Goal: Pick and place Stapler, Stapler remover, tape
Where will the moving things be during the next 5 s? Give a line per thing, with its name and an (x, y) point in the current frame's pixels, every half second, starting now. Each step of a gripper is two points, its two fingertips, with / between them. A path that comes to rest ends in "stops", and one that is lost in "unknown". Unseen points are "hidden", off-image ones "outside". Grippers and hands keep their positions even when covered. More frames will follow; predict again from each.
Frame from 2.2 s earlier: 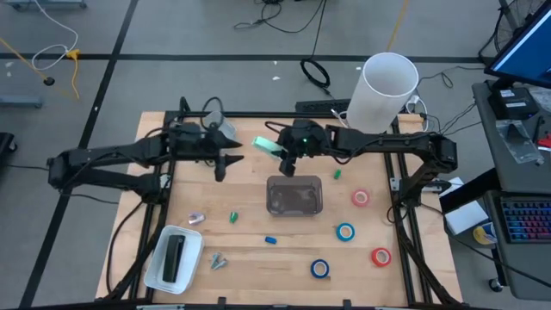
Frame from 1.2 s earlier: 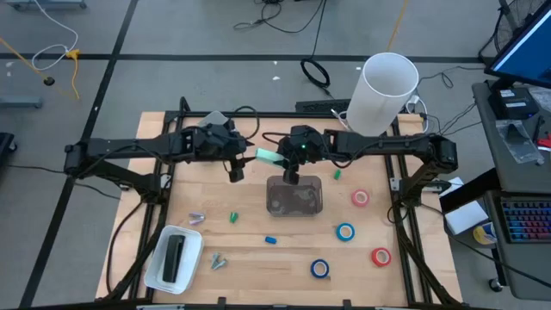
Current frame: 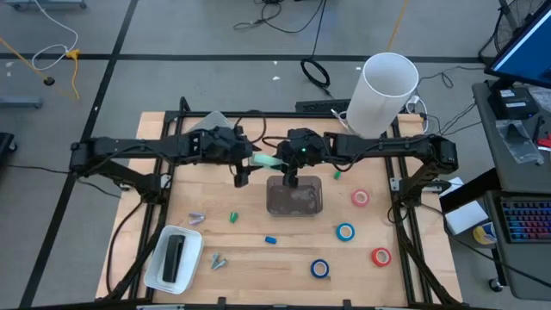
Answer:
mint green stapler: (269, 161) (268, 162) (267, 163) (267, 163) (259, 163) (252, 166) (248, 172) (245, 178) (237, 183) (216, 208) (195, 229)
robot's left gripper: (262, 150)/(264, 166) (268, 149)/(268, 165) (266, 157)/(266, 166) (264, 159)/(265, 167) (255, 158)/(256, 166) (246, 162)/(248, 169) (243, 168)/(245, 175) (241, 179)/(244, 185) (231, 187)/(235, 193) (209, 215)/(215, 219) (189, 233)/(196, 236)
robot's right gripper: (272, 166)/(273, 159) (271, 167)/(272, 160) (271, 169)/(272, 162) (271, 169)/(272, 161) (271, 171)/(273, 161) (278, 169)/(280, 159) (290, 160)/(292, 152) (315, 156)/(316, 150) (326, 157)/(327, 154) stops

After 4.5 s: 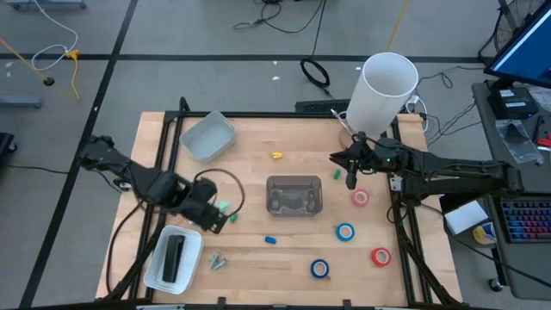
mint green stapler: (216, 208) (195, 229) (179, 247) (182, 248) (184, 252) (185, 256) (186, 261) stops
robot's left gripper: (209, 215)/(215, 219) (189, 233)/(196, 236) (169, 253)/(176, 256) (173, 252)/(180, 254) (178, 252)/(186, 254) (178, 253)/(186, 255) (176, 253)/(187, 255) (182, 241)/(190, 244) (204, 217)/(211, 221) (218, 197)/(225, 202) (230, 192)/(233, 196)
robot's right gripper: (330, 158)/(330, 156) (330, 158)/(330, 156) (330, 158)/(330, 156) (330, 158)/(330, 156) (330, 158)/(330, 156) (330, 158)/(330, 156) (330, 158)/(330, 156) (330, 158)/(330, 156) (331, 158)/(331, 156) (337, 159)/(338, 157) (343, 163)/(344, 161)

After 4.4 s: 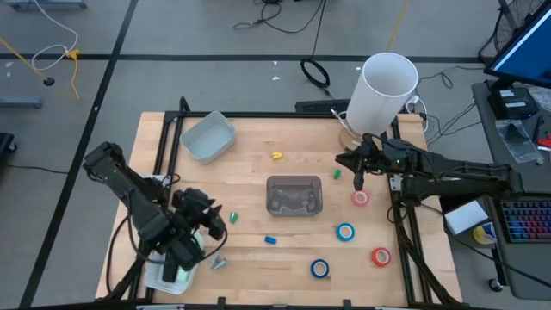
robot's left gripper: (216, 200)/(222, 205) (227, 193)/(232, 198) (236, 190)/(237, 190) (229, 182)/(229, 182) (218, 177)/(218, 177) (221, 174)/(221, 174) (221, 169)/(221, 170) (221, 169)/(222, 170) (221, 169)/(222, 170) (225, 171)/(225, 172) (220, 177)/(220, 178)
robot's right gripper: (336, 159)/(336, 157) (342, 163)/(343, 161) (349, 166)/(349, 164) (349, 171)/(350, 169) stops

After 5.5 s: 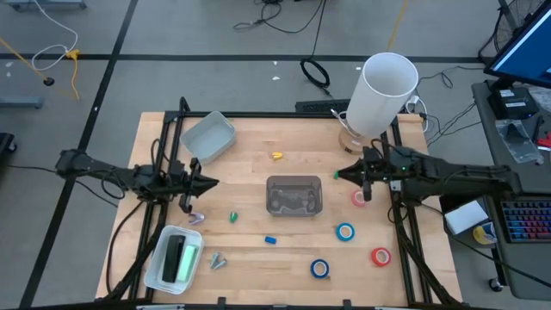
robot's right gripper: (338, 175)/(338, 173) (341, 176)/(341, 174) (361, 191)/(362, 189) (369, 193)/(370, 192) (371, 195)/(373, 193) (366, 198)/(372, 195) (363, 198)/(370, 195) (363, 198)/(370, 195) (363, 197)/(369, 196) (361, 200)/(367, 198) (362, 195)/(369, 194)

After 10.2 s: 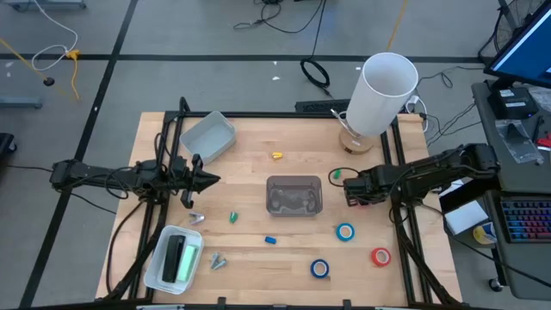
pink tape roll: (360, 197) (359, 196) (343, 195) (326, 189) (325, 187) (323, 186) (323, 186) (323, 185) (319, 183) (311, 183) (303, 183)
robot's left gripper: (220, 179)/(220, 180) (220, 178)/(220, 180) (220, 178)/(220, 179) (220, 178)/(219, 179) (219, 178)/(219, 179) (217, 178)/(216, 179) (214, 177)/(214, 178) (216, 170)/(214, 175) (217, 162)/(214, 171) (217, 150)/(216, 158) (245, 150)/(250, 162)
robot's right gripper: (367, 202)/(371, 201) (366, 202)/(368, 202) (345, 197)/(347, 197) (326, 189)/(326, 189) (320, 185)/(321, 185) (320, 185)/(321, 185) (320, 185)/(321, 184) (320, 185)/(321, 185) (320, 182)/(321, 182) (306, 182)/(306, 181) (300, 181)/(300, 181)

